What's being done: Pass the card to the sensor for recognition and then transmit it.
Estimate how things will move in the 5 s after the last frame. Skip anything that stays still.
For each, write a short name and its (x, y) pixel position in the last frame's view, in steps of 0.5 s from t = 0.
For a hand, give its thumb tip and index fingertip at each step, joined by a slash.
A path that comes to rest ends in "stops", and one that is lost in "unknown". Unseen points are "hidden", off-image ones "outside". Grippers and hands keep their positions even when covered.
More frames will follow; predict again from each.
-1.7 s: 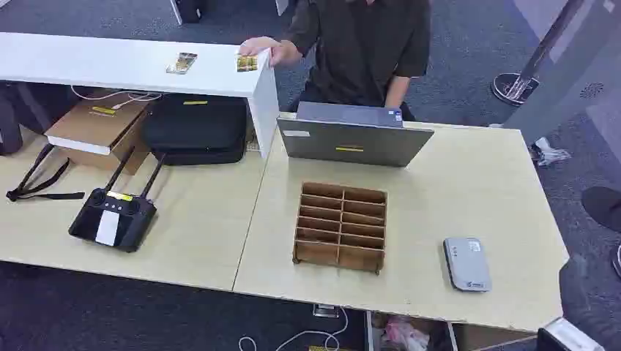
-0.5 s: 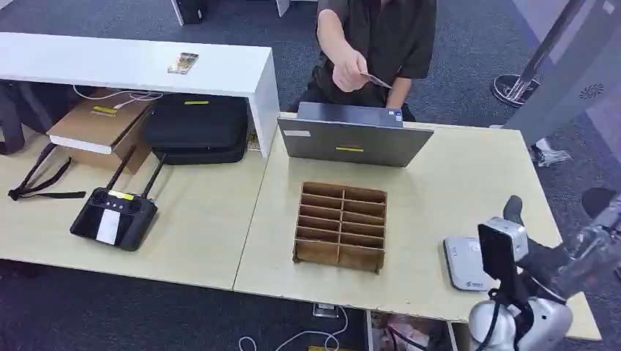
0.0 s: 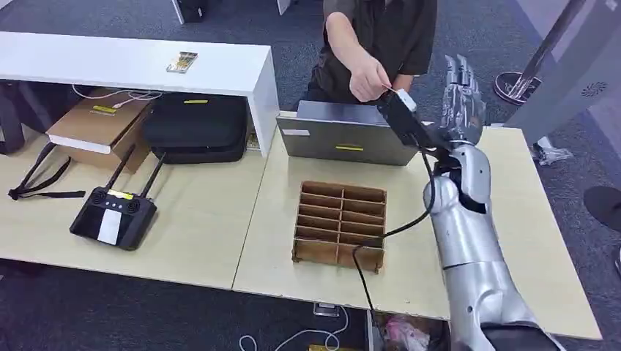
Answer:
yellow printed card: (390, 90) (395, 89) (400, 88) (406, 97) (424, 115) (462, 147) (499, 179) (512, 210) (513, 225) (490, 241) (486, 253)
robot hand: (411, 112)/(449, 57) (409, 103)/(430, 70) (407, 93)/(411, 83) (416, 99)/(422, 91) (436, 116)/(444, 108) (472, 148)/(481, 141) (508, 181)/(518, 174) (522, 211)/(532, 205) (524, 227)/(534, 221) (500, 242)/(508, 236) (496, 254)/(504, 249)

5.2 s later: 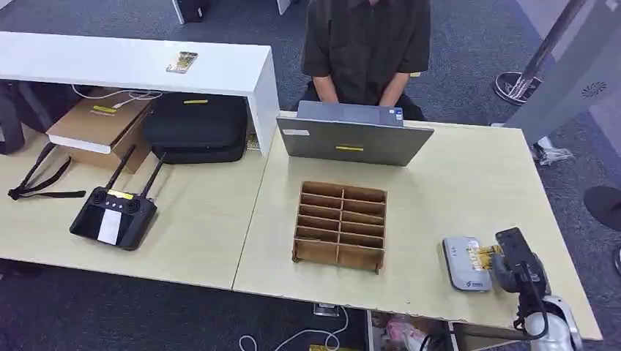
yellow printed card: (487, 257) (478, 264) (488, 252) (529, 229) (543, 223) (521, 180) (475, 135) (440, 112) (425, 93) (351, 62) (253, 38)
robot hand: (497, 258)/(505, 253) (489, 263)/(496, 259) (498, 255)/(506, 247) (538, 236)/(555, 227) (550, 229)/(571, 221) (527, 186)/(549, 175) (481, 139)/(499, 128) (447, 117)/(464, 105) (430, 113)/(458, 91) (414, 117)/(455, 84) (421, 133)/(472, 91)
human hand on the left: outside outside outside outside (341, 97)/(337, 102) (330, 95)/(330, 101) (367, 97)/(376, 103) (416, 104)/(427, 106) (406, 90)/(414, 89) (342, 60)/(341, 59) (255, 25)/(244, 29)

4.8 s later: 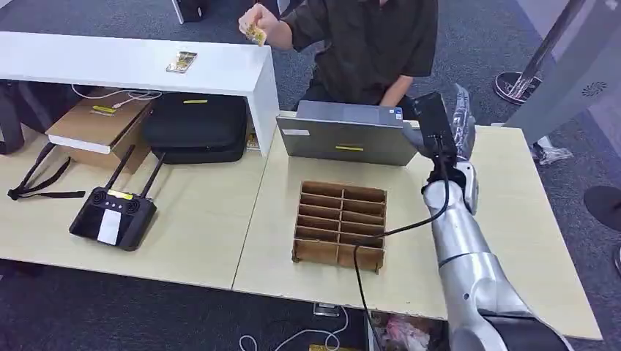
yellow printed card: (254, 34) (251, 44) (248, 53) stops
robot hand: (406, 126)/(457, 85) (443, 143)/(495, 99) (481, 159)/(533, 113) (501, 193)/(555, 145) (502, 232)/(554, 183) (494, 256)/(540, 210) (475, 274)/(518, 232) (455, 290)/(494, 247) (443, 293)/(477, 242) (438, 299)/(462, 242) (404, 282)/(424, 225)

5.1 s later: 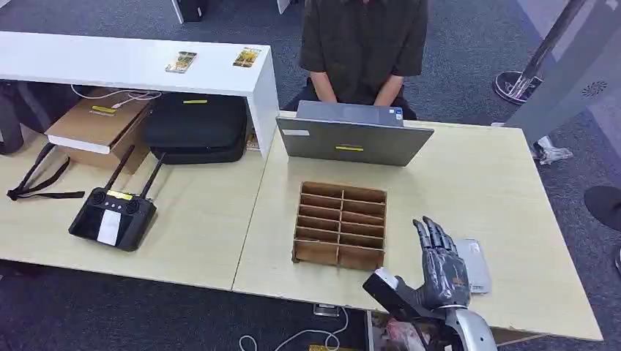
robot hand: (396, 277)/(415, 221) (385, 274)/(404, 217) (375, 270)/(392, 212) (367, 268)/(383, 208) (381, 272)/(388, 215) (389, 266)/(396, 210) (379, 265)/(392, 209) (369, 265)/(387, 208) (359, 265)/(383, 208) (367, 271)/(385, 213) (376, 276)/(386, 219)

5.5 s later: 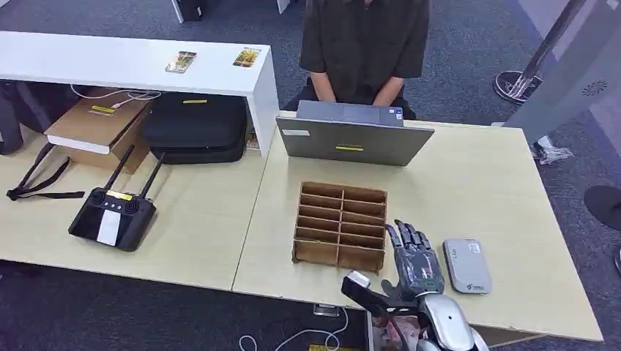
yellow printed card: hidden hidden hidden hidden hidden hidden hidden (372, 244) (374, 244) (419, 226) (493, 213)
robot hand: (384, 282)/(387, 225) (377, 277)/(381, 220) (370, 272)/(376, 215) (363, 267)/(370, 209) (364, 268)/(371, 211) (365, 269)/(373, 213) (366, 270)/(375, 214) (370, 252)/(372, 231) (372, 246)/(372, 238) (419, 229)/(420, 221) (499, 220)/(501, 211)

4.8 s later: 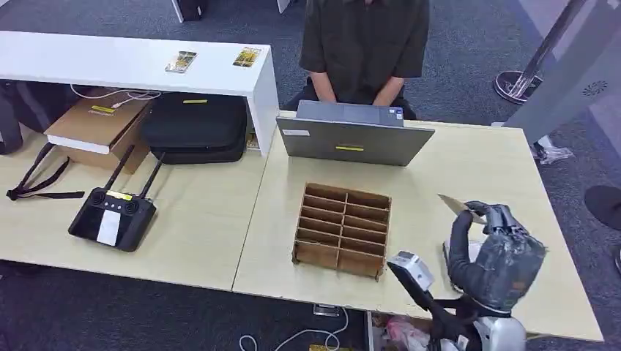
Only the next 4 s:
yellow printed card: (462, 208) (539, 219) (513, 181) (487, 143) (462, 106) (455, 103) (449, 100) (437, 89) (386, 41)
robot hand: (466, 213)/(468, 205) (549, 231)/(550, 221) (521, 188)/(525, 179) (493, 146)/(499, 137) (465, 104)/(474, 95) (458, 101)/(467, 93) (452, 98)/(461, 91) (445, 99)/(463, 85) (422, 101)/(477, 66)
human hand on the left: outside outside outside outside (407, 91)/(415, 91) (419, 93)/(426, 94) (431, 95)/(436, 97) (423, 86)/(429, 89) (369, 48)/(374, 54)

